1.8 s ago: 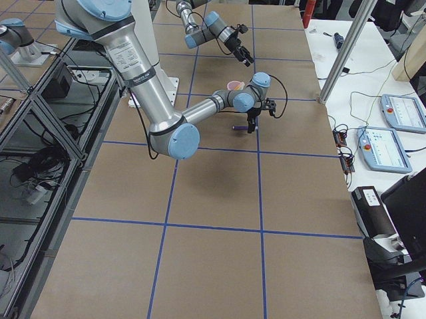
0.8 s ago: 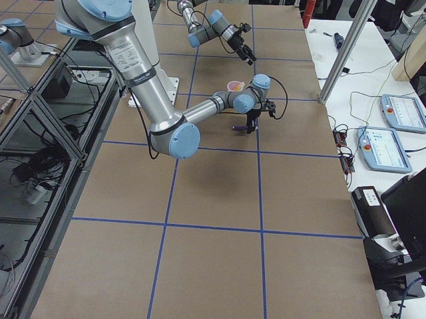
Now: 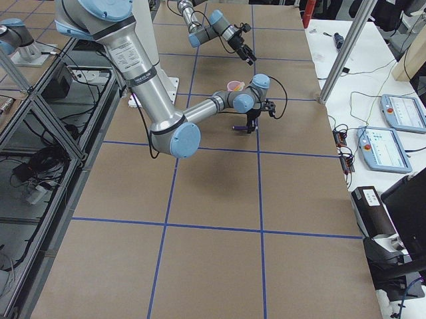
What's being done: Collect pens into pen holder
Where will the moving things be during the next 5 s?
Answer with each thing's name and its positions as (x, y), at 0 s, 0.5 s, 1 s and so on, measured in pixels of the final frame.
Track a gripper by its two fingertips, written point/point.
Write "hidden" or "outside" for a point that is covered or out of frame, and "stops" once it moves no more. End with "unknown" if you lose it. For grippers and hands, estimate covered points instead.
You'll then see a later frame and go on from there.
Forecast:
purple pen: (245, 128) (245, 128) (245, 127) (246, 126) (251, 121) (257, 112) (266, 95) (266, 79) (258, 70) (252, 72) (246, 74)
robot's left gripper: (256, 62)/(252, 65) (256, 62)/(252, 65) (256, 62)/(253, 65) (256, 62)/(253, 65) (256, 62)/(253, 65) (261, 58)/(258, 62) (266, 43)/(265, 48) (267, 35)/(265, 41) (270, 29)/(269, 34) stops
robot's right gripper: (248, 127)/(249, 133) (248, 127)/(249, 132) (249, 126)/(249, 131) (250, 126)/(250, 128) (253, 123)/(253, 125) (263, 109)/(263, 112) (270, 93)/(271, 95) (273, 75)/(274, 78) (260, 63)/(261, 65) (254, 65)/(255, 67) (249, 69)/(251, 72)

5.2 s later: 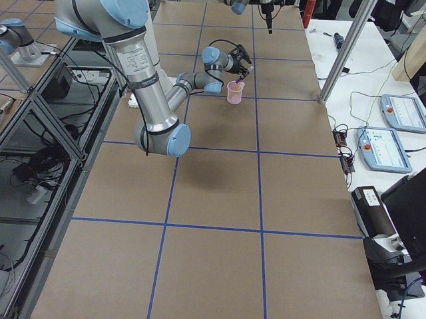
purple pen: (244, 75) (239, 79) (237, 82) (235, 86) (234, 89) stops
robot's left gripper: (270, 29)/(270, 35) (270, 29)/(270, 35) (270, 30)/(270, 36) (270, 30)/(270, 36) (271, 30)/(271, 35) (273, 26)/(272, 32) (275, 14)/(273, 22) outside/(271, 6) outside outside outside
robot's right gripper: (247, 71)/(249, 73) (242, 75)/(243, 77) (239, 76)/(241, 78) (238, 73)/(243, 80) (236, 69)/(243, 81) (243, 74)/(250, 85) (261, 96)/(270, 107) (272, 128)/(286, 138) (264, 153)/(276, 168) (259, 169)/(271, 185) (251, 192)/(260, 210)

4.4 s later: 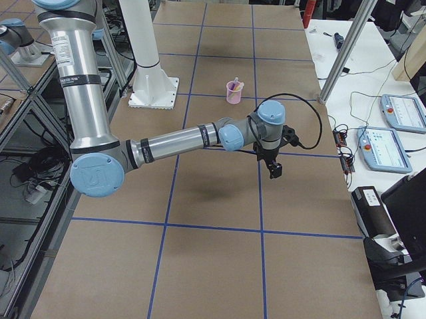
robot's right gripper: (259, 164)/(272, 180) (252, 185)/(263, 202) (246, 203)/(251, 225) (241, 210)/(243, 233) (240, 206)/(241, 231) (242, 193)/(241, 218) stops

